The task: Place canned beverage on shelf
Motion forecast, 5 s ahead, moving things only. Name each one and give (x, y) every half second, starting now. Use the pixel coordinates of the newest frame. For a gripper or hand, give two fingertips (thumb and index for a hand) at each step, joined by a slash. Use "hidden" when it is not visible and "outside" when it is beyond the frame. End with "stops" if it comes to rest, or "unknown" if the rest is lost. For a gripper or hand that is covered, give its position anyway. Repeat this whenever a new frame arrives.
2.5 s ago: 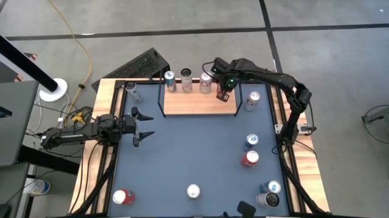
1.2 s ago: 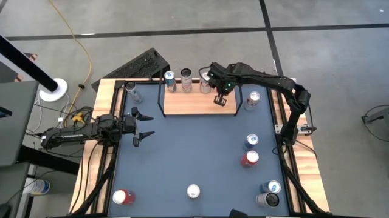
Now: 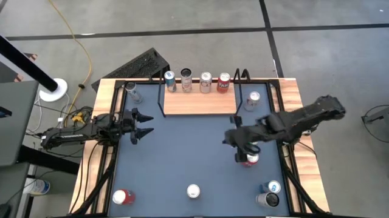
robot's left gripper: (153, 119)/(153, 129) (147, 106)/(150, 112) (132, 88)/(140, 95) (153, 88)/(158, 99) (188, 119)/(184, 134) (168, 109)/(166, 124) (162, 116)/(160, 131) (164, 120)/(161, 135) (164, 122)/(160, 137) stops
robot's right gripper: (223, 142)/(223, 142) (224, 150)/(224, 150) (223, 150)/(223, 150) (223, 150)/(223, 150) (236, 135)/(236, 135) (250, 128)/(250, 128) (260, 146)/(260, 146) (273, 185)/(273, 185) (268, 185)/(279, 184) (266, 186)/(283, 183) (265, 188)/(282, 184)

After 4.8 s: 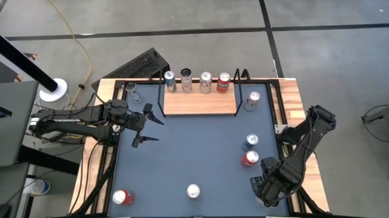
blue and silver slim can: hidden hidden hidden hidden (246, 180) (232, 159) (210, 123) (207, 115) (205, 106) (202, 98) (203, 98)
robot's left gripper: (164, 124)/(159, 139) (164, 124)/(159, 139) (164, 124)/(159, 139) (164, 124)/(159, 139) (164, 125)/(159, 139) (164, 125)/(159, 139) (164, 122)/(160, 137) (163, 115)/(162, 129) (163, 114)/(163, 128) (162, 110)/(163, 125) (162, 110)/(162, 125)
robot's right gripper: (264, 187)/(282, 184) (265, 186)/(282, 183) (262, 188)/(278, 184) (265, 189)/(277, 185) (260, 180)/(268, 177) (229, 166)/(235, 162) (215, 123)/(218, 117) (207, 105)/(207, 97) (205, 99)/(205, 92) (205, 99)/(204, 90) (204, 98)/(203, 88)

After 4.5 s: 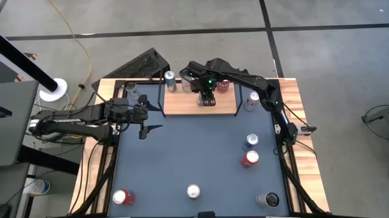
blue and silver slim can: (202, 98) (203, 98) (203, 98) (203, 98) (202, 98) (202, 98) (196, 99) (192, 100) (191, 100) (190, 98) (190, 96)
robot's left gripper: (162, 110)/(163, 125) (162, 110)/(162, 125) (162, 111)/(162, 125) (157, 106)/(160, 120) (149, 99)/(155, 111) (144, 98)/(150, 110) stops
robot's right gripper: (205, 99)/(204, 90) (204, 98)/(203, 88) (212, 94)/(214, 84) (214, 95)/(220, 87) (216, 94)/(217, 93) (211, 97)/(211, 97) (203, 97)/(203, 97) (201, 101)/(201, 101) (197, 104)/(197, 104) (196, 95)/(196, 95) (197, 97)/(197, 97)

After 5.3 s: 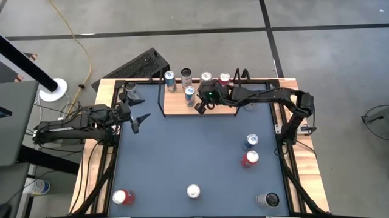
blue and silver slim can: (190, 96) (186, 95) (183, 94) (180, 95) (176, 95) (173, 94) stops
robot's left gripper: (146, 101)/(151, 113) (146, 102)/(151, 115) (146, 102)/(151, 115) (146, 102)/(151, 115) (146, 102)/(151, 115) (146, 102)/(151, 115) (146, 102)/(151, 115) (147, 103)/(151, 115) (147, 103)/(151, 115) (147, 103)/(151, 115) (136, 88)/(146, 97)
robot's right gripper: (198, 95)/(198, 95) (193, 95)/(193, 95) (189, 92)/(189, 92) (184, 93)/(184, 93) (180, 93)/(180, 93) (178, 92)/(178, 92) (177, 91)/(177, 91) (174, 93)/(174, 93) (172, 92)/(172, 92) (172, 91)/(172, 91) (193, 90)/(193, 90)

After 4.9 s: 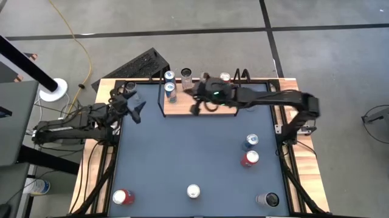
tall silver can: (134, 92) (134, 92) (134, 92) (134, 92) (134, 92) (134, 93) (137, 106) (146, 126) (163, 143) (179, 138) (182, 139)
robot's left gripper: (137, 91)/(146, 100) (124, 74)/(136, 79) (125, 79)/(137, 83) (127, 80)/(138, 84) (129, 86)/(139, 91) (131, 87)/(139, 91) (135, 96)/(142, 102) (144, 116)/(148, 124) (165, 130)/(165, 140) (182, 129)/(181, 139) (183, 129)/(183, 140)
robot's right gripper: (185, 91)/(185, 91) (215, 96)/(215, 96) (220, 100)/(220, 100) (219, 101)/(219, 101) stops

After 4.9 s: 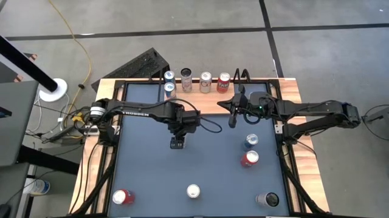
human hand: outside outside outside outside (358, 109)/(356, 113) (328, 64)/(327, 69) outside outside outside outside outside
robot's left gripper: (183, 129)/(182, 140) (186, 129)/(185, 141) (185, 126)/(184, 139) (181, 124)/(175, 136) (179, 125)/(170, 135) (184, 123)/(176, 135) (187, 131)/(174, 139) (193, 133)/(178, 139) (193, 134)/(179, 139) (190, 138)/(179, 141) (185, 132)/(176, 138)

